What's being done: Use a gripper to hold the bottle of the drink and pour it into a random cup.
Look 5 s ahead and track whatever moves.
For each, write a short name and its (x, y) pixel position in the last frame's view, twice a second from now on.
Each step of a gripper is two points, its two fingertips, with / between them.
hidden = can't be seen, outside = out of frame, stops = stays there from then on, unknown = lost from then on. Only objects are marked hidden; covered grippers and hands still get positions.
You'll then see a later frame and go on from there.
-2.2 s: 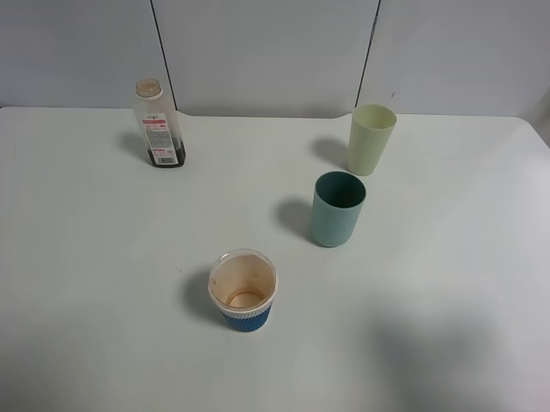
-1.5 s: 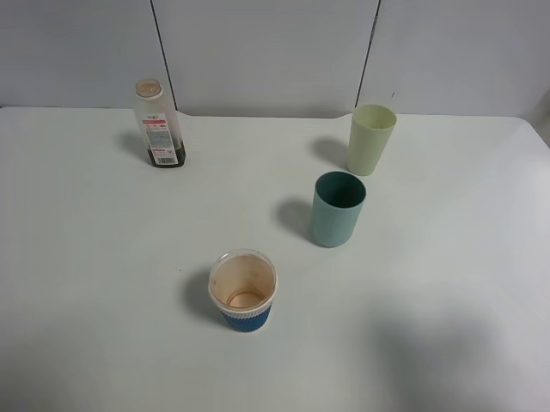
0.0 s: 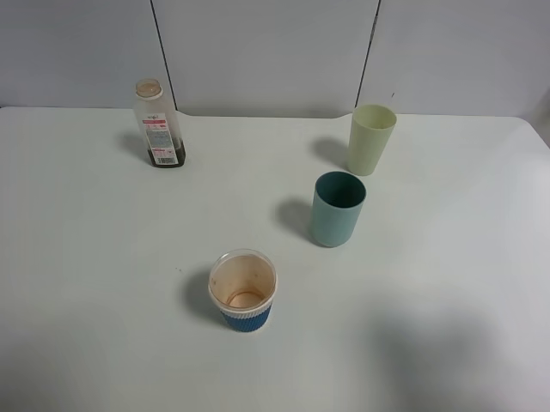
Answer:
black two-finger gripper: outside outside outside outside outside outside (120, 150)/(103, 131) (114, 165)/(97, 148) (110, 164)/(94, 147) (117, 144)/(90, 116) (134, 143)/(106, 105)

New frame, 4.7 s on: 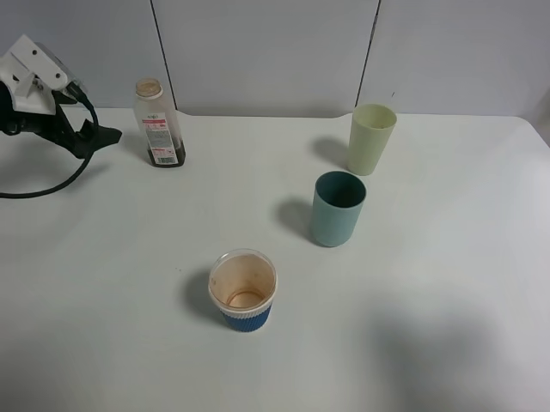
clear plastic drink bottle with label: (159, 125) (159, 125) (159, 125) (159, 125) (160, 125) (161, 125) (163, 115) (165, 105) (172, 91) (193, 64) (229, 63)
black two-finger gripper: (121, 134)/(88, 100) (141, 148)/(116, 108) (153, 156)/(132, 118) (167, 167)/(149, 128) (178, 167)/(161, 133) (186, 164)/(172, 137) (185, 152)/(171, 126) (184, 140)/(169, 116) (188, 124)/(172, 102) (210, 96)/(188, 78) (246, 95)/(216, 77)

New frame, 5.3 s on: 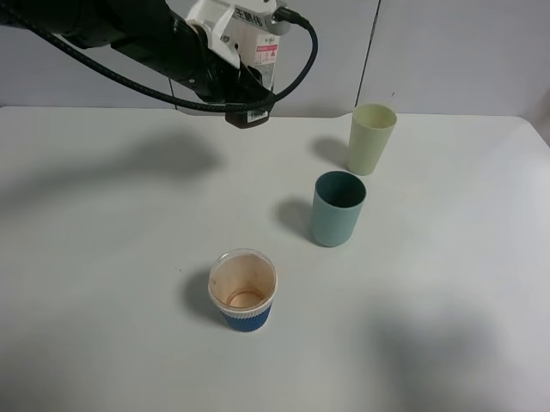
clear plastic drink bottle with label: (253, 66) (261, 73) (271, 85) (270, 98) (270, 103) (274, 114) (279, 124) (284, 130) (292, 128) (300, 125) (299, 120)
black two-finger gripper: (272, 100)/(236, 80) (274, 114)/(240, 88) (272, 126)/(244, 93) (265, 135)/(242, 96) (261, 137)/(244, 95) (261, 145)/(250, 97) (263, 152)/(258, 102) (266, 155)/(265, 105) (271, 152)/(275, 102) (276, 147)/(284, 97) (275, 142)/(285, 92)

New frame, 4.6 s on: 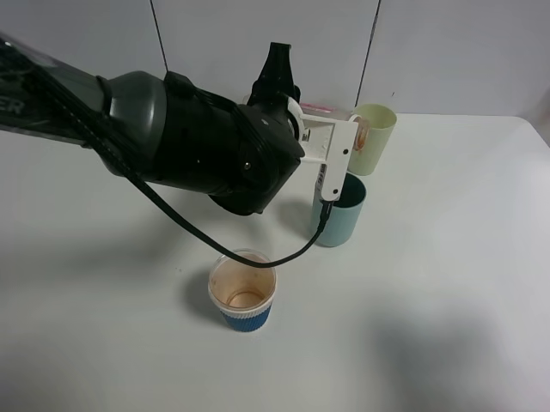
clear plastic drink bottle with label: (301, 124) (299, 119) (291, 111) (290, 109) (289, 107) (288, 105) (288, 104) stops
black two-finger gripper: (277, 147)/(285, 97) (275, 141)/(284, 91) (268, 132)/(280, 82) (267, 130)/(280, 80) (265, 127)/(279, 78) (264, 125)/(279, 76) (263, 123)/(279, 74) (261, 122)/(279, 73) stops

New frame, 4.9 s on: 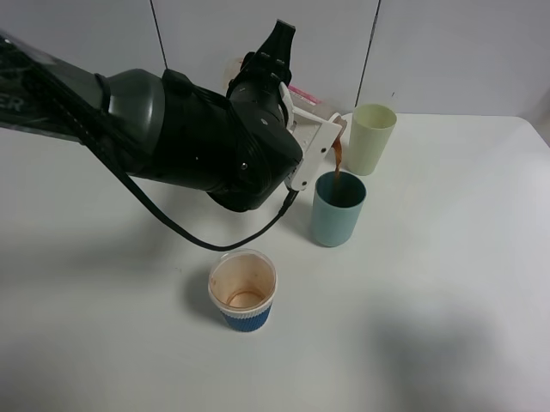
clear plastic drink bottle with label: (284, 103) (284, 104) (286, 105) (289, 107) (291, 108) (295, 110) (298, 111) (332, 116) (312, 60) (243, 38) (163, 40)
black two-finger gripper: (258, 119)/(281, 73) (258, 119)/(282, 74) (259, 120)/(285, 75) (261, 122)/(290, 77) (262, 121)/(293, 78) (265, 120)/(299, 80) (268, 119)/(304, 81) (307, 138)/(318, 88) (308, 100)/(283, 63) (260, 73)/(230, 52) (192, 70)/(165, 58)

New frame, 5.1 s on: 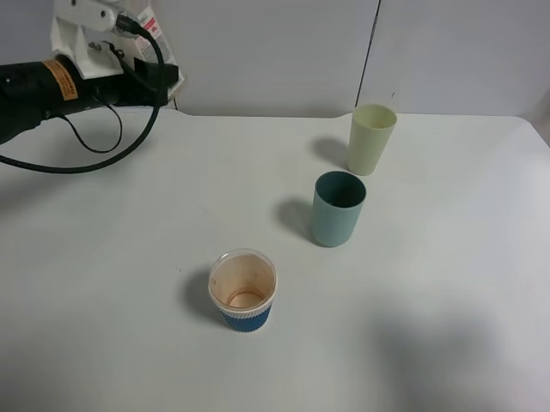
clear plastic drink bottle with label: (150, 45) (136, 95) (137, 144) (142, 148) stops
black two-finger gripper: (179, 75)/(152, 62) (163, 123)/(139, 108) (161, 168)/(140, 152) (165, 173)/(144, 155) (171, 175)/(142, 150) (173, 172)/(136, 142) (155, 160)/(107, 134) (106, 136)/(61, 116) (52, 112)/(22, 100) outside outside

